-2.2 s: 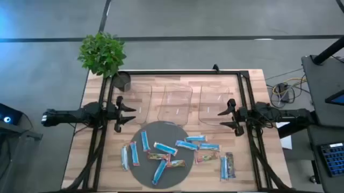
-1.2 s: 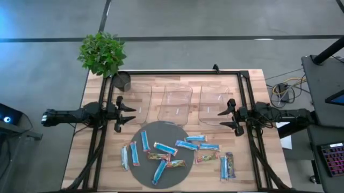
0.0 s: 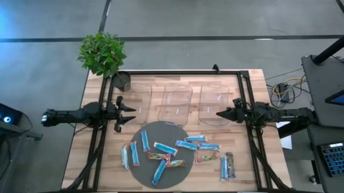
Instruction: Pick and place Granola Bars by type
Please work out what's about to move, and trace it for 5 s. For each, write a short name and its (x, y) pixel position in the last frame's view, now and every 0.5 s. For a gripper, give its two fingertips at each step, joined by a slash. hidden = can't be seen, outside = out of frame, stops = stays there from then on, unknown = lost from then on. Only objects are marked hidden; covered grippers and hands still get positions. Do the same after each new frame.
dark purple granola bar: (230, 165) (230, 165) (230, 165) (230, 165) (230, 165) (230, 166) (231, 166) hidden (220, 132) hidden (212, 101)
robot's right gripper: (218, 114)/(216, 114) (237, 102)/(230, 101) (208, 131)/(212, 130) (227, 158)/(234, 157) (227, 165)/(234, 164) (229, 166)/(236, 165) (230, 166)/(236, 164) (225, 153)/(228, 153) (219, 109)/(222, 108) (211, 103)/(217, 102) (206, 106)/(215, 103)

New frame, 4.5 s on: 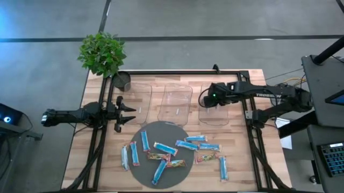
robot's left gripper: (136, 111)/(136, 117) (136, 111)/(136, 117) (136, 110)/(136, 116) (135, 110)/(134, 112) (134, 103)/(132, 104) (128, 97)/(125, 97) (140, 106)/(140, 108) (141, 121)/(144, 124) (138, 135)/(142, 136) (126, 152)/(130, 153) (121, 156)/(126, 157)
robot's right gripper: (211, 103)/(217, 102) (206, 106)/(215, 103) (205, 118)/(213, 114) (205, 119)/(212, 115) stops

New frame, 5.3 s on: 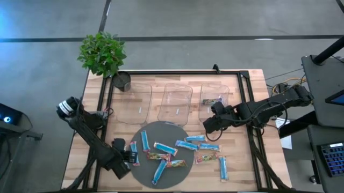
pale blue granola bar: (125, 158) hidden hidden hidden hidden hidden (131, 111) stops
robot's left gripper: (120, 155)/(126, 156) (124, 156)/(129, 157) (124, 156)/(129, 156) (125, 150)/(127, 151) (127, 107)/(129, 108) (133, 98)/(135, 99) (133, 102)/(137, 104) (144, 124)/(147, 127) (145, 149)/(147, 154) (145, 152)/(148, 156) (147, 155)/(150, 159)
robot's right gripper: (206, 121)/(213, 117) (206, 121)/(213, 117) (207, 121)/(214, 117) (204, 119)/(211, 114) (204, 118)/(210, 113) (204, 119)/(211, 115) (204, 120)/(211, 116) (205, 122)/(211, 118) (201, 138)/(205, 132) (202, 143)/(205, 136) (217, 166)/(219, 158)

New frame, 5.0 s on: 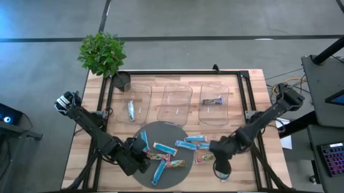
red and green granola bar: (206, 158) (206, 158) (206, 158) (205, 155) (204, 153) (203, 151) (185, 119) (174, 104) (174, 113) (174, 117) (174, 117)
robot's left gripper: (147, 155)/(150, 159) (147, 154)/(150, 158) (147, 154)/(150, 157) (147, 153)/(150, 157) (147, 153)/(150, 156) (147, 153)/(150, 156) (148, 153)/(151, 156) (149, 153)/(152, 157) (148, 153)/(152, 156) (148, 150)/(151, 153) (142, 119)/(144, 122)
robot's right gripper: (217, 166)/(219, 158) (212, 168)/(211, 159) (210, 164)/(208, 155) (209, 163)/(207, 154) (209, 161)/(208, 155) (203, 153)/(203, 149) (175, 104)/(177, 104) (172, 104)/(176, 105) (180, 108)/(185, 102) (207, 110)/(212, 104) (207, 115)/(213, 109)

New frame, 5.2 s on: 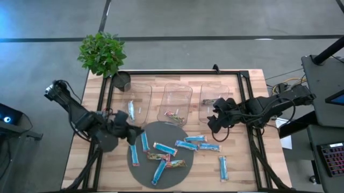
blue granola bar with red ends: (134, 154) (134, 154) (134, 154) (134, 154) (134, 153) (135, 153) (140, 145) (155, 121) (168, 103) (172, 106) (175, 109)
robot's left gripper: (141, 129)/(144, 131) (127, 156)/(132, 157) (130, 155)/(135, 156) (131, 154)/(136, 154) (131, 151)/(136, 151) (130, 151)/(134, 151) (140, 148)/(141, 148) (164, 117)/(165, 118) (170, 101)/(171, 101) (172, 107)/(175, 111) (153, 132)/(158, 136)
robot's right gripper: (208, 117)/(213, 112) (209, 121)/(214, 116) (209, 122)/(214, 116) (211, 122)/(216, 117) (211, 122)/(216, 116) (211, 121)/(216, 116) (210, 120)/(215, 115) (211, 114)/(216, 110) (210, 116)/(215, 111) (209, 118)/(214, 113) (207, 125)/(211, 119)

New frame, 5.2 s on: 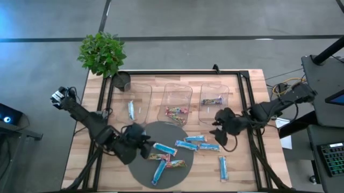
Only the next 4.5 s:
blue granola bar: (224, 168) (224, 168) (224, 168) (224, 168) (224, 168) (224, 166) (207, 129) (194, 123) (190, 124) (188, 124)
robot's left gripper: (151, 137)/(155, 141) (151, 136)/(155, 141) (151, 136)/(155, 141) (151, 138)/(155, 143) (151, 138)/(155, 143) (152, 141)/(155, 146) (160, 137)/(164, 141) (176, 127)/(178, 130) (183, 127)/(185, 129) (186, 124)/(188, 126)
robot's right gripper: (210, 132)/(212, 125) (224, 155)/(229, 150) (221, 168)/(228, 164) (220, 162)/(227, 160) (220, 162)/(226, 160) (220, 161)/(222, 160) (205, 121)/(206, 120) (192, 116)/(193, 115) (188, 118)/(188, 117) (186, 115)/(187, 115)

